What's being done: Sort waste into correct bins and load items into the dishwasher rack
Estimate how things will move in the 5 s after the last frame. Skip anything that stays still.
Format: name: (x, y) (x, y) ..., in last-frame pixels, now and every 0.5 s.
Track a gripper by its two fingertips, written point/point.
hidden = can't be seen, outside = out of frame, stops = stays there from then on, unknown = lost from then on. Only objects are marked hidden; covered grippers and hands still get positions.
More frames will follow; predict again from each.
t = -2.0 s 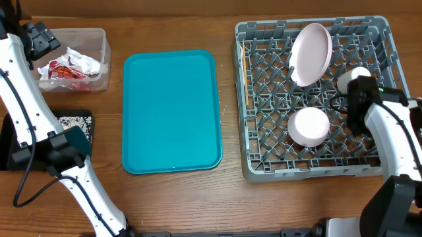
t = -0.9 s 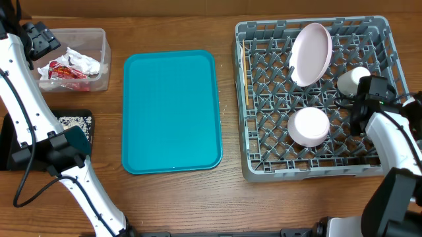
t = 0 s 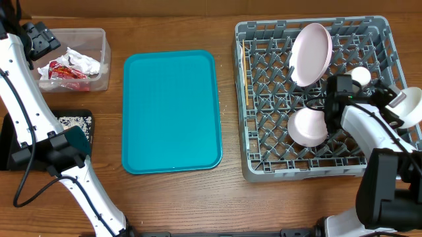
white bowl: (409, 107) (399, 106) (387, 108) hidden (363, 109) (358, 109) (357, 109) (357, 109) stops
robot's right gripper: (399, 121)/(403, 125) (385, 120)/(390, 124) (378, 121)/(382, 124) (348, 93)/(374, 115) (377, 94)/(382, 99) (369, 99)/(373, 102) (342, 96)/(344, 100) (368, 73)/(372, 77) (365, 79)/(369, 82) (364, 75)/(368, 79) (357, 68)/(364, 76)

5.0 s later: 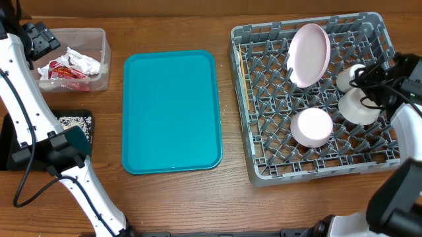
robot's right gripper: (357, 70)/(363, 77) (364, 82)/(383, 104) (364, 105)/(372, 113) (362, 110)/(370, 119) (360, 108)/(379, 128) (337, 135)/(361, 160) (337, 143)/(363, 169) (298, 125)/(330, 131) (289, 128)/(318, 128) (291, 135)/(319, 133) (303, 133)/(335, 132)

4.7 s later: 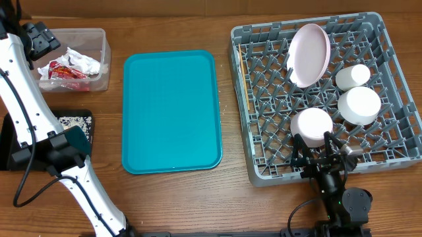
robot's left gripper: (17, 70)/(50, 48) (17, 70)/(50, 48) (17, 70)/(50, 48) (17, 70)/(50, 48) (31, 93)/(65, 72) (58, 139)/(99, 120) (95, 116)/(133, 104) (114, 129)/(146, 122) (114, 136)/(146, 133) (116, 140)/(149, 138) (114, 140)/(149, 139)
robot's right gripper: (297, 135)/(326, 132) (304, 133)/(337, 132) stops

